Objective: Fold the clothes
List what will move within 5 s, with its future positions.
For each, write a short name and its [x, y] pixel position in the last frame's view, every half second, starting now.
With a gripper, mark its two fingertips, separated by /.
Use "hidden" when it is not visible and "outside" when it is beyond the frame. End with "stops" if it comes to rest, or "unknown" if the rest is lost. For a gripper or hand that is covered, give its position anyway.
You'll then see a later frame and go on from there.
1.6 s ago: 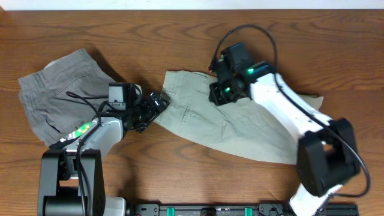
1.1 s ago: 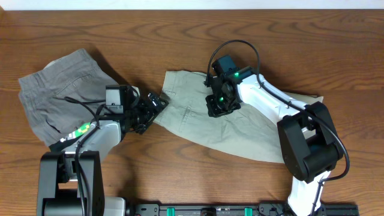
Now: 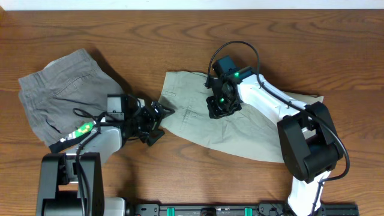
khaki shorts: [233, 118] [234, 118] [234, 118] [232, 120] [231, 123] [226, 123] [221, 124] [215, 125] [211, 125] [208, 124] [205, 124]
robot's left gripper: [163, 132]/[174, 113] [157, 113]/[168, 99] [156, 110]/[170, 98] [164, 105]/[165, 104] [162, 117]/[162, 117] [146, 118]/[147, 118] [143, 113]/[144, 113] [144, 104]/[144, 104] [150, 102]/[150, 102] [168, 110]/[169, 110] [171, 106]/[172, 107]
robot's right gripper: [210, 116]/[214, 115] [210, 116]/[214, 115] [210, 116]/[214, 115] [211, 117]/[214, 116] [212, 117]/[216, 116] [222, 119]/[226, 118] [223, 125]/[227, 124] [211, 129]/[215, 128] [195, 128]/[198, 127] [183, 127]/[186, 126] [174, 125]/[177, 124]

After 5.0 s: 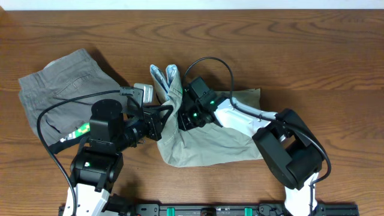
khaki shorts: [205, 124] [205, 126] [204, 128] [209, 129] [215, 129] [219, 129] [224, 130] [229, 131] [233, 132] [234, 134] [237, 137]
robot's left gripper: [171, 106]/[172, 107] [168, 100]/[168, 100] [170, 106]/[171, 106] [176, 108]/[177, 108] [201, 108]/[202, 108] [226, 110]/[227, 111] [234, 110]/[234, 110] [237, 109]/[237, 110] [249, 118]/[250, 119] [249, 120]/[252, 122] [250, 122]/[255, 124]
robot's right gripper: [174, 125]/[177, 124] [172, 128]/[175, 127] [188, 123]/[193, 122] [247, 111]/[253, 112] [266, 114]/[271, 116] [265, 116]/[271, 117] [261, 117]/[268, 118] [256, 123]/[262, 124] [255, 123]/[261, 124] [255, 123]/[261, 124] [263, 125]/[269, 127]

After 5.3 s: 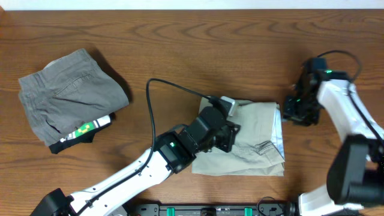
khaki shorts: [239, 139] [239, 139] [239, 139] [250, 144] [253, 145] [253, 145] [253, 145] [252, 145] [248, 145] [244, 146] [242, 146]
robot's left gripper: [234, 125]/[239, 127] [207, 121]/[213, 122] [202, 119]/[209, 120] [201, 122]/[211, 124] [211, 126]/[220, 128] [213, 124]/[222, 127] [217, 128]/[226, 130] [224, 147]/[232, 149] [222, 154]/[230, 155] [216, 144]/[224, 145] [204, 113]/[211, 113]
robot's right gripper: [284, 118]/[294, 122] [275, 127]/[292, 132] [266, 151]/[271, 153] [284, 160]/[285, 160] [287, 155]/[289, 156] [290, 152]/[298, 156] [293, 124]/[301, 128] [275, 98]/[279, 98] [270, 121]/[271, 121] [274, 127]/[275, 127] [267, 131]/[269, 131]

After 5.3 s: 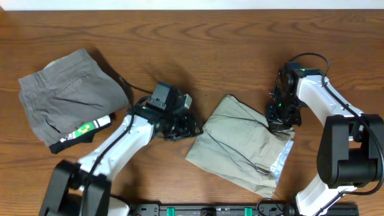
khaki shorts: [242, 146] [242, 146] [236, 141] [212, 124] [210, 123] [212, 123] [206, 127] [145, 100] [90, 72] [71, 72] [69, 80]
robot's left gripper: [195, 135]/[203, 134] [215, 151]/[223, 153] [216, 157]/[224, 158] [177, 115]/[189, 112] [155, 120]/[179, 114] [162, 131]/[183, 119] [184, 128]/[184, 127] [128, 88]/[129, 88] [62, 64]/[63, 63] [38, 77]/[39, 77] [11, 96]/[35, 78]
robot's right gripper: [270, 129]/[273, 129] [273, 114]/[277, 114] [276, 111]/[280, 111] [275, 111]/[281, 112] [275, 111]/[281, 112] [275, 113]/[281, 113] stops

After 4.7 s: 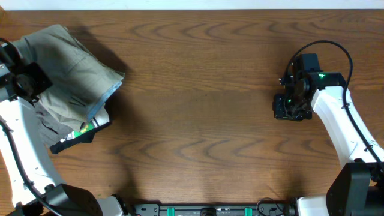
khaki shorts: [68, 76] [70, 82] stops
robot's left gripper: [32, 81]/[33, 80] [5, 104]/[32, 80] [33, 86]/[59, 66] [109, 62]/[140, 60] [114, 86]/[144, 83] [120, 118]/[152, 123] [118, 128]/[150, 133] stops
robot's right gripper: [275, 115]/[282, 116] [275, 115]/[282, 116] [269, 112]/[287, 114] [263, 87]/[291, 89] [273, 88]/[304, 90] [279, 120]/[311, 125] [277, 140]/[308, 147] [277, 143]/[308, 149] [275, 128]/[305, 129] [274, 122]/[306, 118] [274, 122]/[307, 118]

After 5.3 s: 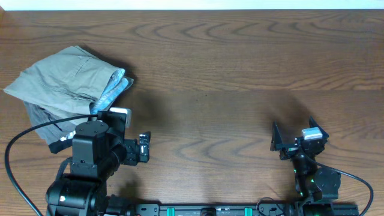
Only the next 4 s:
robot's left gripper: [118, 129]/[150, 134] [118, 129]/[150, 134] [112, 137]/[144, 141] [108, 124]/[140, 125] [107, 121]/[138, 121] stops

